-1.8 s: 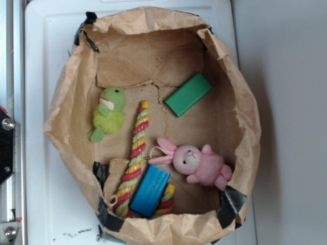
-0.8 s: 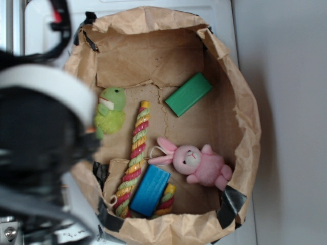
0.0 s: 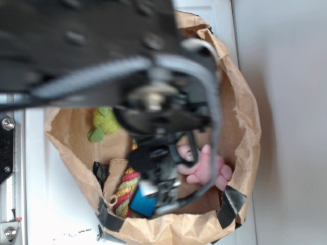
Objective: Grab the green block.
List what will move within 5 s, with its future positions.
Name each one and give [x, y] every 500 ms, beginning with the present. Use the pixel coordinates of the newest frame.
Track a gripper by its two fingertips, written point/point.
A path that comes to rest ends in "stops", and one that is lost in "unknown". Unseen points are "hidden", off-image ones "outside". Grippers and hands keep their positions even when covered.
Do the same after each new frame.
robot gripper: [143, 110]/[194, 105] [164, 115]/[212, 101] [175, 117]/[221, 100] [174, 117]/[220, 100] [174, 117]/[220, 100] [186, 103]/[230, 85] [176, 92]/[222, 74] [151, 86]/[199, 68] [143, 81]/[189, 60] [141, 78]/[183, 52] [138, 74]/[176, 43]

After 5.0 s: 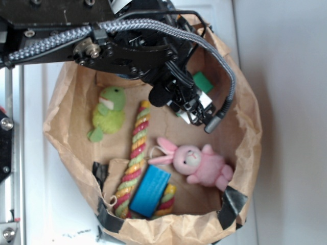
robot gripper: [138, 74]/[176, 43] [134, 85]/[172, 54] [139, 97]/[178, 66] [147, 108]/[186, 77] [157, 112]/[195, 80] [166, 117]/[204, 84] [172, 116]/[210, 83] [174, 114]/[212, 83] [175, 114]/[212, 83] [174, 112]/[210, 83] [174, 111]/[208, 84]

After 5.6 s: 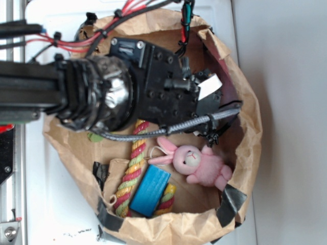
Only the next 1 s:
robot gripper: [173, 109]/[205, 86] [171, 111]/[202, 94] [171, 122]/[203, 110]

